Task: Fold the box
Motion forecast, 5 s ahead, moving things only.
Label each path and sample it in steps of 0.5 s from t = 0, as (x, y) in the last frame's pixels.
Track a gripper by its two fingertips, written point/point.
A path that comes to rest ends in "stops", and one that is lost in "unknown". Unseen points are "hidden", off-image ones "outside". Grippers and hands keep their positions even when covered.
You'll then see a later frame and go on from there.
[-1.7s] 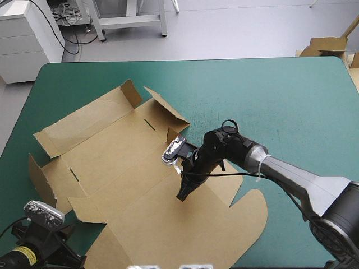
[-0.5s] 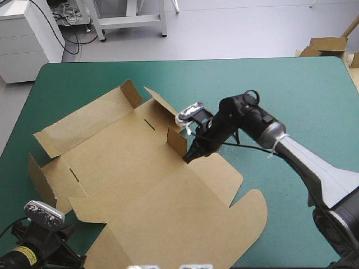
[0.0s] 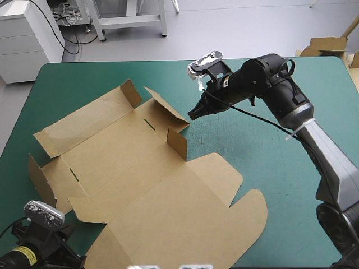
brown cardboard box: (149, 185) (149, 185) (149, 185) (149, 185) (149, 185) (149, 185) (149, 185) (149, 185) (151, 186) (157, 189) (163, 191)
right gripper: (191, 116)/(194, 118) (191, 116)/(195, 118) (191, 116)/(196, 118) (191, 115)/(199, 119) (191, 114)/(203, 120) (185, 116)/(197, 124) (176, 127)/(187, 134) (174, 141)/(183, 144) (178, 145)/(182, 146) (176, 141)/(179, 141) (174, 138)/(175, 136)

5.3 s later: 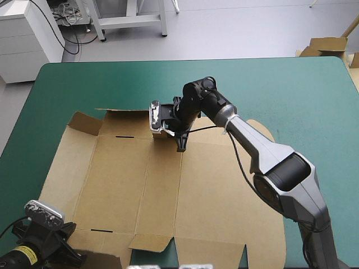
left gripper: (86, 256)/(84, 262) (86, 256)/(84, 262) (86, 256)/(84, 262) (86, 256)/(84, 262) (86, 256)/(84, 262) (86, 256)/(84, 262) (87, 253)/(85, 259) (91, 238)/(89, 244) (96, 217)/(94, 223) (100, 146)/(97, 152) (39, 148)/(28, 163)
right gripper: (172, 135)/(173, 133) (172, 137)/(173, 135) (171, 138)/(172, 136) (167, 142)/(168, 130) (183, 129)/(185, 118) (231, 107)/(236, 109) (262, 151)/(264, 155) (265, 177)/(268, 182) (269, 201)/(271, 207) stops

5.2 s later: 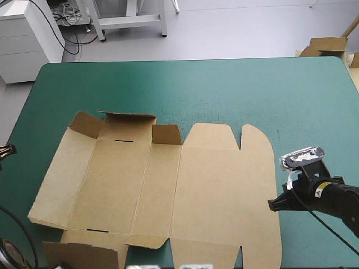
brown cardboard box: (163, 195) (163, 195) (163, 195) (163, 195) (163, 195) (164, 195) (165, 195) (166, 192) (179, 183) (196, 180) (211, 177)
left gripper: (15, 149)/(1, 168) (28, 162)/(13, 178) (40, 174)/(26, 187) (54, 180)/(39, 191) (68, 186)/(52, 196) (78, 191)/(63, 199) (71, 192)/(67, 195) (75, 178)/(72, 181) (103, 135)/(101, 135) (142, 115)/(141, 116) (180, 97)/(180, 98)

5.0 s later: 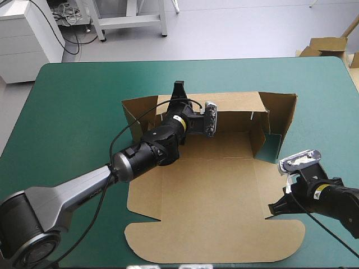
left gripper: (179, 96)/(179, 98) (182, 100)/(182, 102) (185, 104)/(185, 106) (185, 104)/(185, 106) stops
right gripper: (269, 206)/(273, 213) (268, 202)/(273, 208) (267, 197)/(273, 204) (259, 176)/(263, 192) (264, 119)/(268, 134) (269, 77)/(278, 89) (264, 86)/(271, 99) (262, 103)/(271, 114) (260, 131)/(269, 138) (253, 141)/(265, 147) (245, 136)/(257, 141)

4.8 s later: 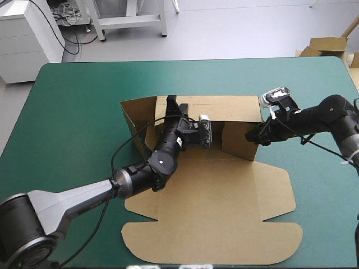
brown cardboard box: (206, 179) (204, 178) (202, 177) (202, 177) (200, 178) (195, 184) (198, 192) (199, 187) (199, 182) stops
left gripper: (184, 104)/(184, 106) (180, 104)/(180, 106) (177, 103)/(177, 106) (177, 103)/(177, 107) (180, 102)/(179, 111) (189, 103)/(187, 122) (179, 106)/(178, 131) (137, 113)/(134, 126) (100, 118)/(97, 123) (83, 121)/(82, 125) (83, 125)/(82, 129)
right gripper: (246, 137)/(260, 143) (243, 135)/(254, 139) (240, 133)/(249, 135) (237, 131)/(248, 134) (234, 130)/(246, 134) (231, 131)/(246, 137) (233, 133)/(248, 139) (235, 125)/(246, 129) (237, 116)/(244, 117) (234, 112)/(244, 113) (231, 130)/(244, 128)

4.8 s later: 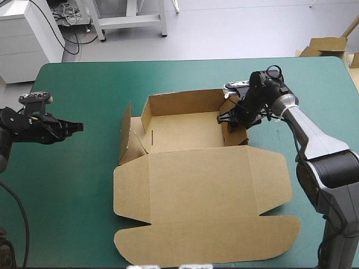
brown cardboard box: (199, 179) (205, 184) (203, 169) (202, 154) (200, 145) (194, 153) (181, 167) (168, 179) (165, 185) (168, 185) (175, 186)
left gripper: (83, 125)/(82, 129) (83, 125)/(82, 129) (92, 121)/(91, 125) (100, 116)/(99, 121) (108, 113)/(107, 117) (114, 115)/(113, 119) (117, 121)/(113, 127) (114, 128)/(105, 137) (115, 133)/(104, 141) (118, 137)/(108, 140) (126, 138)/(116, 138)
right gripper: (230, 130)/(245, 128) (234, 130)/(242, 128) (242, 117)/(249, 117) (249, 104)/(255, 105) (252, 97)/(259, 98) (241, 103)/(247, 104) (219, 113)/(225, 114) (201, 122)/(208, 123) (198, 127)/(204, 127) (205, 129)/(211, 129) (215, 131)/(222, 130)

